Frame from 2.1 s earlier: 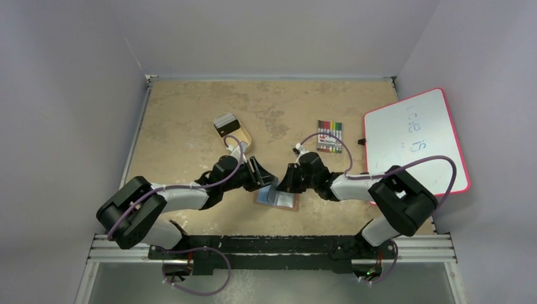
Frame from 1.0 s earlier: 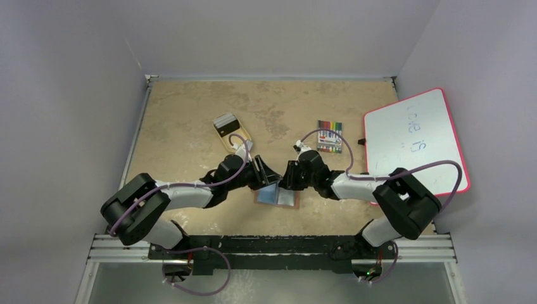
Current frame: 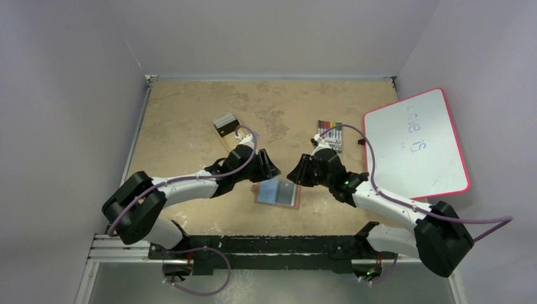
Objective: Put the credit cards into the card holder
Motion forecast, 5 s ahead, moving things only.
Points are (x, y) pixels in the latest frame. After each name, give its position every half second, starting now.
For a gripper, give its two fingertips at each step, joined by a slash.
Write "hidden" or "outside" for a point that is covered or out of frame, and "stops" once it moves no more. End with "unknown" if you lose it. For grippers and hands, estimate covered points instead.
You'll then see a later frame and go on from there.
black credit card: (228, 128) hidden hidden (228, 128) (227, 128) (226, 127) (225, 126) (225, 126) (226, 126) (230, 127) (246, 136)
robot's left gripper: (271, 173)/(279, 171) (240, 146)/(253, 145) (223, 124)/(237, 126) (219, 118)/(233, 124) (217, 116)/(230, 124) (217, 118)/(228, 124) (219, 119)/(224, 122) (222, 120)/(224, 121) (227, 121)/(228, 121) (229, 121)/(230, 121) (245, 132)/(245, 133)
robot's right gripper: (288, 176)/(291, 176) (285, 187)/(289, 187) (287, 182)/(291, 182) (290, 182)/(294, 182) (290, 183)/(294, 183) (290, 183)/(294, 183) (290, 183)/(295, 183) (290, 183)/(295, 183) (289, 182)/(293, 183) stops

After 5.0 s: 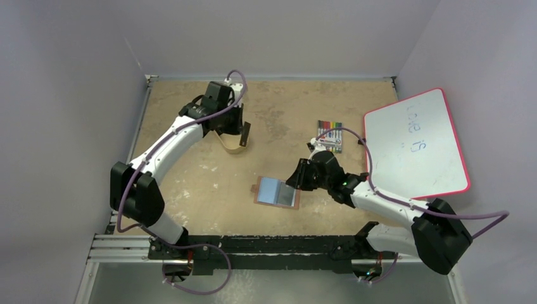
black credit card: (245, 134) (261, 158) (269, 185) (271, 191) (271, 191) (270, 192) (272, 192) (276, 191) (280, 190) stops
robot's left gripper: (243, 132)/(244, 132) (256, 155)/(257, 155) (264, 181)/(265, 181) (267, 187)/(267, 187) (265, 191)/(265, 191) (264, 189)/(265, 189) (266, 190)/(267, 189) (270, 188)/(271, 188) (275, 187)/(276, 187) stops
robot's right gripper: (287, 182)/(290, 182) (289, 189)/(293, 190) (288, 188)/(291, 188) (288, 187)/(292, 188) (288, 187)/(292, 188) (289, 187)/(292, 187) (289, 186)/(293, 187) (290, 186)/(294, 186) (292, 188)/(298, 189) (292, 187)/(304, 190) (298, 187)/(309, 190)

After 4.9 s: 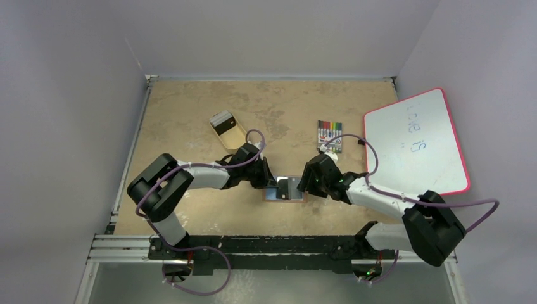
brown card holder with blue sleeves: (284, 189) (281, 189) (277, 190) (274, 190) (271, 189) stops
black credit card: (283, 188) (283, 187) (279, 187) (274, 187) (268, 187) (267, 186) (271, 188) (275, 189) (278, 189) stops
robot's left gripper: (277, 185)/(278, 185) (278, 184)/(279, 184) (274, 184)/(275, 183) (269, 184)/(269, 183) (264, 183)/(265, 182) (261, 182)/(262, 181) (263, 183)/(264, 182) (268, 186)/(269, 185) (271, 184)/(273, 183) (267, 169)/(278, 167) (231, 127)/(246, 130)
robot's right gripper: (299, 187)/(310, 190) (295, 184)/(301, 186) (294, 186)/(298, 187) (293, 187)/(296, 188) (288, 193)/(291, 193) (288, 193)/(291, 194) (287, 194)/(289, 194) (285, 193)/(288, 194) (286, 192)/(288, 193) (294, 189)/(298, 190) (294, 179)/(298, 179)

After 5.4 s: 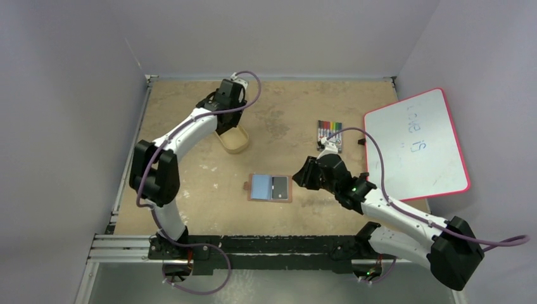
black credit card: hidden hidden (225, 126) (225, 126) (224, 125) (226, 127) (230, 133) stops

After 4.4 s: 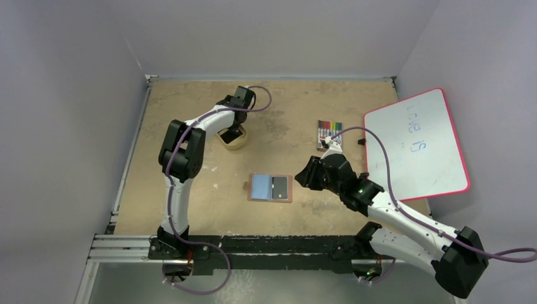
beige oval tray with card stack: (227, 129) (226, 128) (226, 128) (225, 127) (225, 126) (225, 126) (225, 126) (225, 126) (224, 125) (220, 121) (218, 118)
black credit card: (232, 135) (231, 134) (230, 134) (230, 132) (229, 131) (229, 131) (229, 130) (229, 130) (229, 130) (226, 125) (223, 122)
robot's left gripper: (215, 117)/(223, 124) (215, 116)/(221, 121) (214, 116)/(220, 120) (214, 115)/(220, 119) (218, 117)/(220, 119) (217, 113)/(220, 115) (213, 110)/(223, 118) (212, 113)/(222, 121) (213, 110)/(218, 114) stops

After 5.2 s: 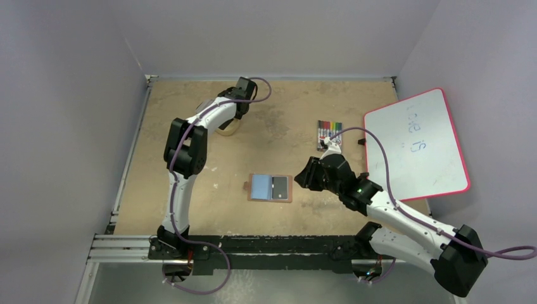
beige oval tray with card stack: (218, 118) (218, 118) (218, 118) (216, 117) (216, 116) (218, 120) (227, 130) (236, 136) (238, 137) (241, 138) (243, 139)
black credit card: (223, 122) (223, 122) (223, 122) (224, 120) (225, 119) (227, 123) (237, 132) (246, 139) (248, 140) (250, 142) (251, 144)
robot's left gripper: (214, 111)/(215, 112) (211, 107)/(220, 113) (195, 99)/(210, 107) (200, 106)/(215, 114) (205, 108)/(213, 112) (210, 114)/(218, 117) (236, 130)/(244, 134) (241, 134)/(249, 137) (241, 134)/(249, 137) (235, 127)/(243, 131) (229, 126)/(237, 130)
robot's right gripper: (296, 178)/(301, 178) (295, 178)/(301, 179) (294, 179)/(300, 179) (291, 174)/(297, 175) (291, 173)/(297, 174) (276, 153)/(282, 154) (271, 145)/(276, 146) (263, 133)/(268, 135) (259, 134)/(263, 136) (262, 136)/(263, 137) (268, 142)/(268, 142)

